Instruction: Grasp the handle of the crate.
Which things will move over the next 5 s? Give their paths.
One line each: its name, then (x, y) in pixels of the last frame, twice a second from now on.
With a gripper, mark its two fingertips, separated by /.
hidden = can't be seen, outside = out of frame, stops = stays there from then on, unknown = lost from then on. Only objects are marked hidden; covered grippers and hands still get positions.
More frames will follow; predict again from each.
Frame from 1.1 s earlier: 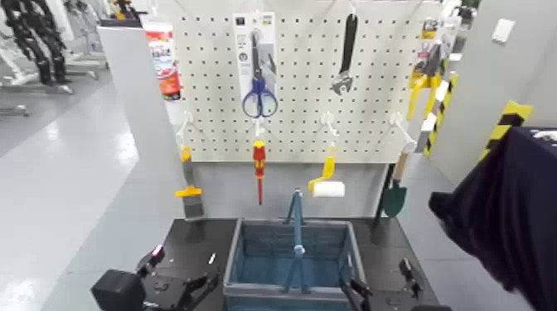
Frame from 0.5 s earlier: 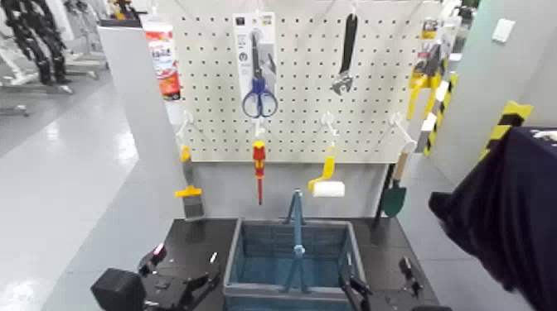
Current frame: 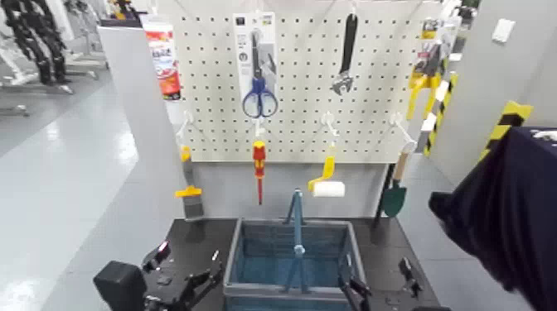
robot's left gripper: (168, 249)/(219, 257) (174, 243)/(222, 248) (204, 234)/(239, 229) (240, 226)/(263, 214) (257, 232)/(273, 212) (272, 233)/(286, 209) (285, 232)/(297, 206) (294, 234)/(302, 205) (307, 230)/(311, 214) (310, 224)/(310, 223) (313, 224)/(314, 223)
robot's right gripper: (347, 262)/(402, 264) (347, 263)/(403, 264) (346, 263)/(401, 264) (345, 263)/(400, 265) (344, 264)/(399, 265) (340, 262)/(396, 263) (339, 261)/(394, 261) stops

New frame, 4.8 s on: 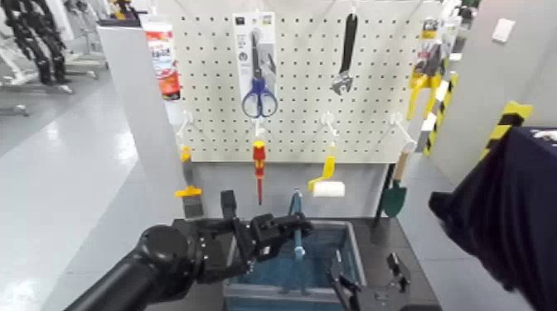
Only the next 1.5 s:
blue-grey crate with handle: (294, 265) (297, 268) (307, 272) (312, 281)
robot's left gripper: (311, 224)/(312, 224) (316, 222)/(317, 221) (325, 227)/(326, 226) (330, 244)/(330, 243)

